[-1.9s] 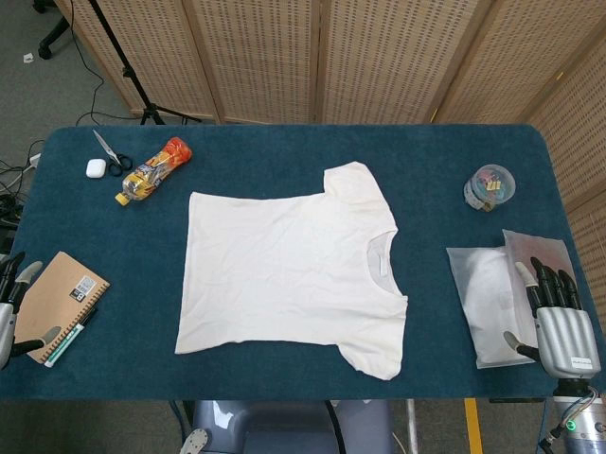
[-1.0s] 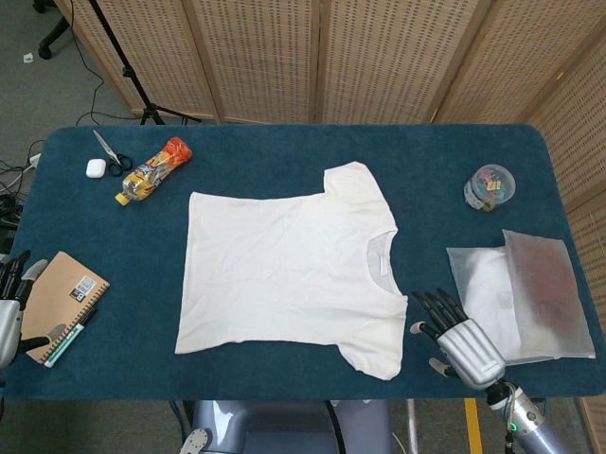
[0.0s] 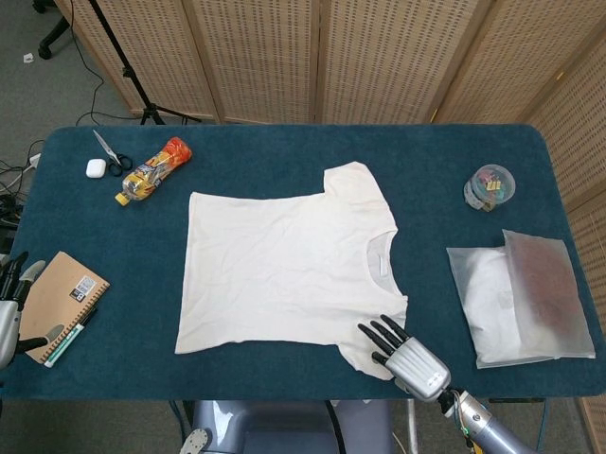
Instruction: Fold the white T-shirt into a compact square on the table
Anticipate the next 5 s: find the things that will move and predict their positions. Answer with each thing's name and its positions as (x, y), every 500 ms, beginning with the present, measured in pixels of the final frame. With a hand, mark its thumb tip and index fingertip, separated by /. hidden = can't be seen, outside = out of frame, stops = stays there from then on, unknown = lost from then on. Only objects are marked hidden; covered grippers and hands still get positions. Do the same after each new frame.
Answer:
white T-shirt: (297, 270) (297, 270) (297, 270) (297, 270) (297, 270) (297, 270) (297, 270) (297, 270) (297, 270) (295, 279) (289, 312)
left robot hand: (62, 326)/(44, 262) (64, 327)/(47, 263) (84, 330)/(77, 271) (140, 344)/(154, 306) (168, 356)/(183, 326) (178, 355)/(192, 330) (182, 349)/(192, 332) (183, 344)/(188, 339) (184, 345)/(188, 340) (174, 364)/(178, 358) (155, 401)/(161, 395)
right robot hand: (394, 378)/(377, 364) (388, 373)/(375, 362) (384, 369)/(374, 360) (385, 366)/(375, 358) (386, 364)/(377, 356) (387, 362)/(379, 354) (387, 360)/(379, 353) (387, 360)/(380, 353) (384, 365)/(376, 358) (383, 385)/(371, 377) (383, 429)/(369, 424)

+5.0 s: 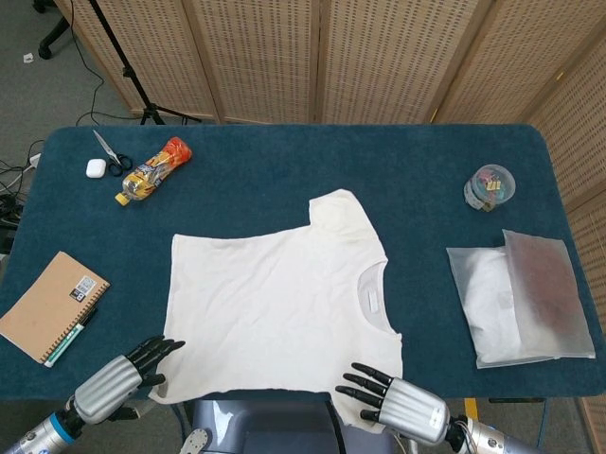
white T-shirt: (289, 312) (287, 318) (287, 300) (286, 282) (284, 273) (283, 270) stops
left robot hand: (155, 401)/(161, 395) (157, 397)/(163, 392) (163, 345)/(168, 339) (167, 296)/(172, 289) (165, 267)/(169, 259) (168, 258)/(171, 250) (168, 255)/(171, 247) (173, 257)/(173, 226) (164, 251)/(163, 209) (157, 249)/(154, 206) (153, 247)/(150, 206)
right robot hand: (383, 429)/(369, 424) (385, 426)/(371, 421) (386, 360)/(376, 350) (370, 294)/(363, 284) (366, 252)/(360, 243) (369, 241)/(364, 231) (369, 237)/(364, 226) (368, 234)/(364, 224) (365, 228)/(362, 218) (356, 219)/(352, 209) (346, 213)/(342, 202)

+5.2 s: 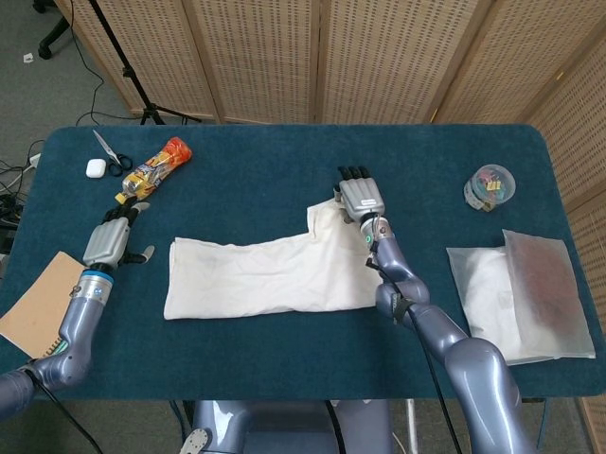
white T-shirt: (282, 267) (282, 267) (282, 267) (282, 267) (282, 267) (282, 267) (282, 267) (282, 267) (282, 267) (261, 263) (225, 257)
left robot hand: (152, 247)/(149, 205) (147, 245)/(142, 204) (141, 250)/(137, 207) (142, 255)/(141, 211) (158, 256)/(159, 214) (175, 255)/(178, 222) (178, 256)/(180, 235) (175, 257)/(177, 245) (170, 256)/(173, 248) (143, 249)/(146, 241) (101, 239)/(105, 232)
right robot hand: (342, 211)/(338, 200) (346, 210)/(334, 156) (386, 243)/(374, 182) (426, 299)/(419, 235) (439, 323)/(435, 259) (441, 324)/(437, 261) (440, 324)/(437, 261) (440, 323)/(436, 260) (439, 325)/(435, 261) (437, 326)/(433, 262) (436, 328)/(430, 264)

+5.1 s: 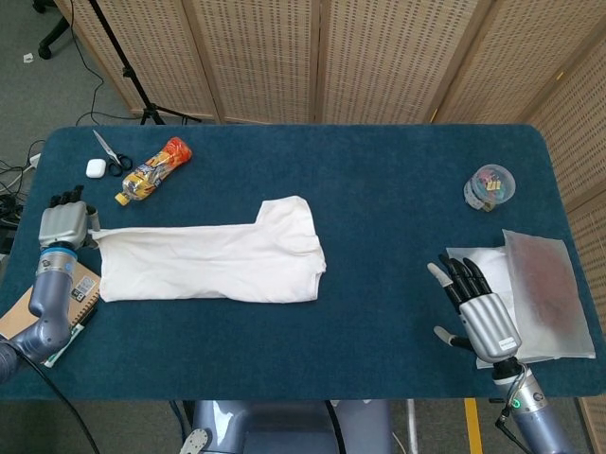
white T-shirt: (218, 256) (161, 250) (163, 250) (187, 249) (206, 248) stops
left robot hand: (93, 237)/(97, 230) (29, 230)/(33, 222) (70, 228)/(72, 217) (137, 228)/(138, 216) (192, 226)/(193, 214) (224, 230)/(224, 219) (235, 236)/(239, 196) (201, 233)/(209, 183) (165, 236)/(174, 198) (167, 246)/(178, 214) (177, 247)/(185, 221)
right robot hand: (436, 328)/(429, 265) (435, 328)/(427, 265) (435, 327)/(429, 264) (438, 326)/(433, 262) (442, 322)/(440, 257) (445, 320)/(444, 254) (444, 320)/(444, 254) (442, 322)/(440, 256) (438, 324)/(434, 259) stops

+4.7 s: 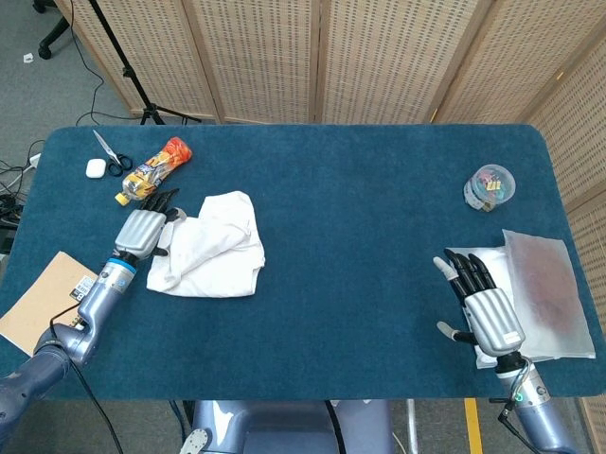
left robot hand: (174, 250)/(185, 218) (179, 245)/(185, 223) (184, 240)/(190, 223) (203, 250)/(209, 238) (229, 269)/(239, 260) (233, 277)/(256, 255) (230, 264)/(252, 226) (246, 259)/(268, 218) (255, 256)/(275, 215) (239, 247)/(253, 198) (143, 261)/(133, 201)
right robot hand: (438, 323)/(435, 258) (439, 323)/(436, 257) (439, 323)/(436, 257) (438, 324)/(435, 258) (437, 326)/(433, 260) (437, 327)/(433, 262) (437, 327)/(432, 262) (439, 325)/(435, 259) (440, 324)/(437, 258) (444, 323)/(441, 257) (456, 318)/(456, 252)

